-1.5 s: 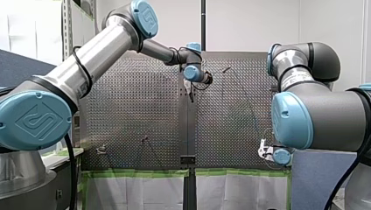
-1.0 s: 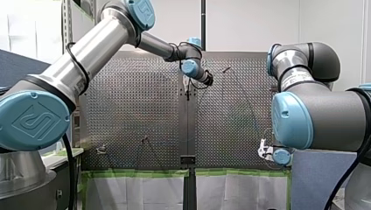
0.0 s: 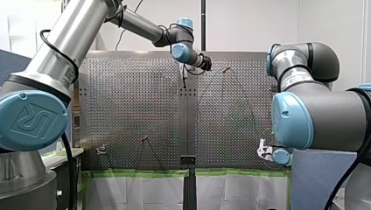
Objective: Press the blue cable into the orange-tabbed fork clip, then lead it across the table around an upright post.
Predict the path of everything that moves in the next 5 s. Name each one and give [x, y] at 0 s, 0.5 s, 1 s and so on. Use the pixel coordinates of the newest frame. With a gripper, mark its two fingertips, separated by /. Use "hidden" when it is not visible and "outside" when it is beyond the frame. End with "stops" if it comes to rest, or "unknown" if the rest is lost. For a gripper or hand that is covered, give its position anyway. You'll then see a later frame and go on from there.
left gripper: [210, 61]/[209, 68] [212, 60]/[210, 67] [213, 59]/[211, 66] [214, 59]/[212, 66] [212, 60]/[209, 68] [208, 61]/[205, 68] [206, 59]/[204, 66] [204, 50]/[201, 57] [199, 39]/[196, 47] [193, 29]/[192, 37] [191, 39]/[190, 47]

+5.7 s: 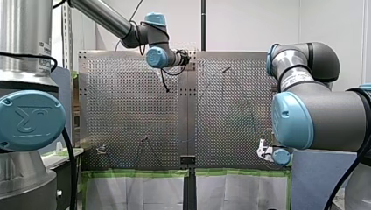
left gripper: [188, 55]/[188, 63] [183, 65]/[183, 73] [178, 73]/[177, 81] [170, 86]/[170, 94] [161, 103]/[161, 111] [159, 108]/[158, 116] stops

